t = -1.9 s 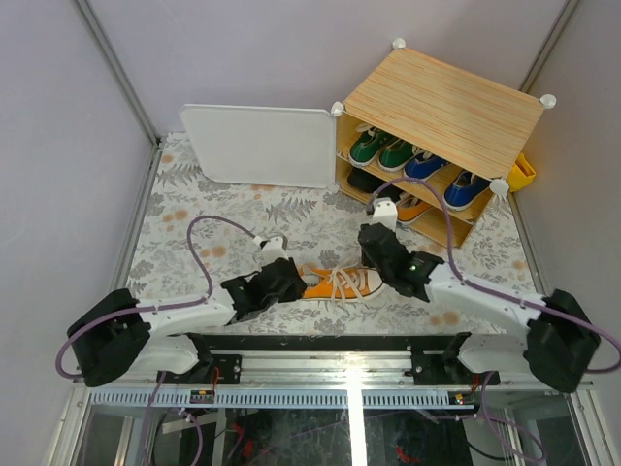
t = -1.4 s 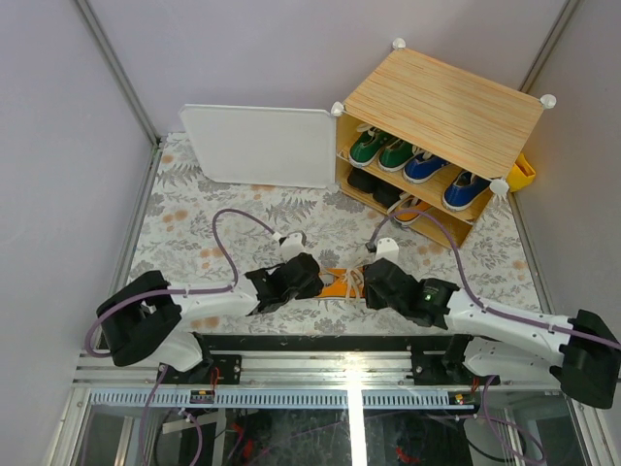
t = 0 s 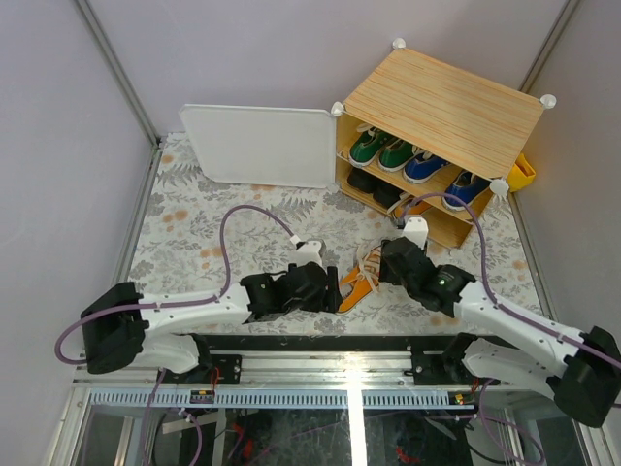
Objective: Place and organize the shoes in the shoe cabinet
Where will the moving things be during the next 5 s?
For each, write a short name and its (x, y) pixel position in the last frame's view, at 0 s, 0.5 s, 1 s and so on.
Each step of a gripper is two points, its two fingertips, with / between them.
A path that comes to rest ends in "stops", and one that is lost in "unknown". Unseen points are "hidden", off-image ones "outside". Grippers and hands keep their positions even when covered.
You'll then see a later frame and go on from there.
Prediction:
orange sneaker: (366, 279) (367, 278) (366, 278) (407, 274) (404, 267) (400, 261) (398, 260) (392, 273) stops
robot's left gripper: (319, 296)/(341, 299) (328, 293)/(344, 296) (343, 294)/(343, 294) (385, 276)/(385, 276) (390, 257)/(390, 257) (387, 242)/(387, 242) (376, 249)/(376, 249) (350, 268)/(370, 265) (343, 288)/(363, 285) (356, 293)/(366, 291) (353, 286)/(372, 282)
robot's right gripper: (382, 265)/(403, 265) (397, 269)/(419, 269) (419, 256)/(444, 258) (441, 246)/(470, 249) (449, 244)/(480, 249) (451, 244)/(483, 249) (445, 247)/(477, 251) (429, 248)/(461, 251) stops

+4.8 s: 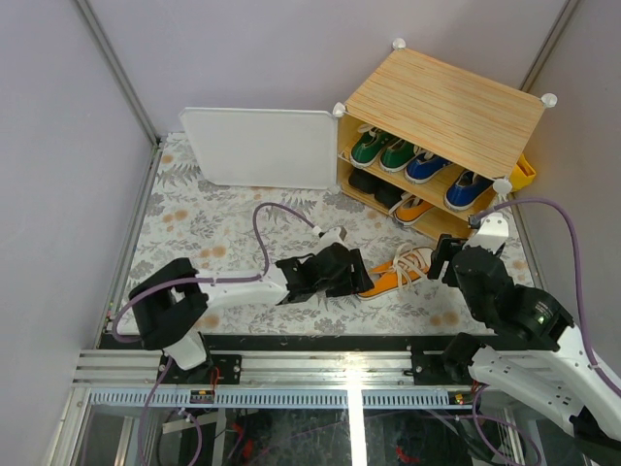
orange sneaker: (395, 273) (395, 273) (394, 273) (393, 273) (395, 275) (399, 280) (402, 274) (405, 260) (408, 246) (423, 235) (439, 225)
robot's left gripper: (353, 288)/(372, 285) (349, 292)/(368, 288) (349, 283)/(367, 279) (351, 282)/(365, 278) (356, 288)/(369, 284) (368, 285)/(368, 285) (377, 276)/(377, 276) (371, 248)/(371, 248) (376, 240)/(376, 240) (402, 223)/(402, 223) (421, 216)/(421, 216)

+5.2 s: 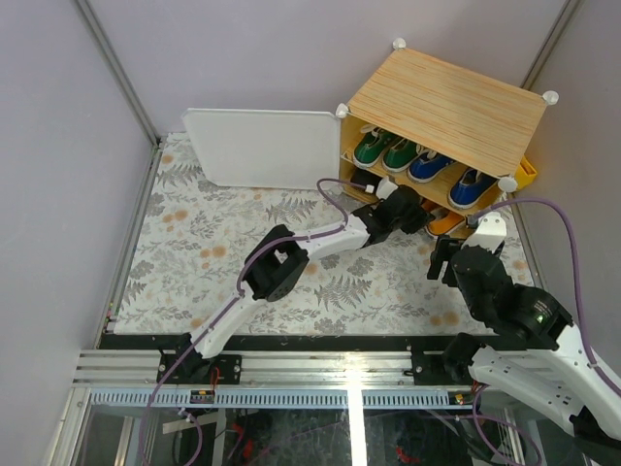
robot's left gripper: (427, 213)/(428, 212) (428, 223)/(439, 214) (375, 238)/(390, 231) (315, 252)/(339, 244) (298, 254)/(324, 247) (291, 252)/(317, 245) (290, 253)/(316, 245) stops
robot's right gripper: (430, 252)/(462, 254) (429, 252)/(461, 254) (407, 253)/(438, 253) (384, 244)/(411, 244) (371, 233)/(397, 228) (392, 219)/(393, 219) (405, 217)/(406, 217) (412, 212)/(413, 212) (404, 222)/(409, 221) (414, 234)/(419, 232) (429, 228)/(434, 227)

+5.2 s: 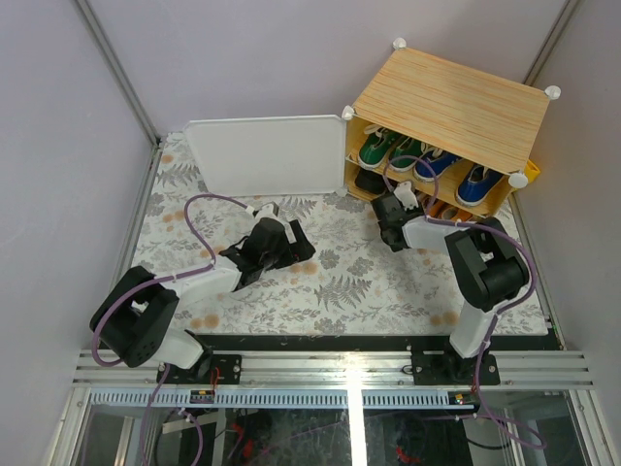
white cabinet door: (271, 155) (271, 155) (271, 155) (271, 155) (271, 155) (271, 155) (271, 155) (271, 157) (281, 176) (349, 210) (414, 196)
robot's left gripper: (288, 256)/(313, 248) (289, 256)/(314, 248) (289, 255)/(313, 247) (283, 248)/(310, 240) (278, 248)/(306, 239) (269, 242)/(298, 234) (252, 122)/(287, 108) (228, 84)/(259, 68) (239, 136)/(270, 123) (285, 212)/(316, 212) (343, 260)/(371, 267)
robot's right gripper: (429, 230)/(433, 229) (431, 234)/(437, 234) (439, 234)/(444, 234) (431, 230)/(449, 230) (444, 231)/(461, 233) (422, 232)/(451, 233) (394, 241)/(425, 236) (413, 250)/(446, 244) (427, 262)/(461, 256) (442, 250)/(478, 244) (439, 237)/(476, 232)

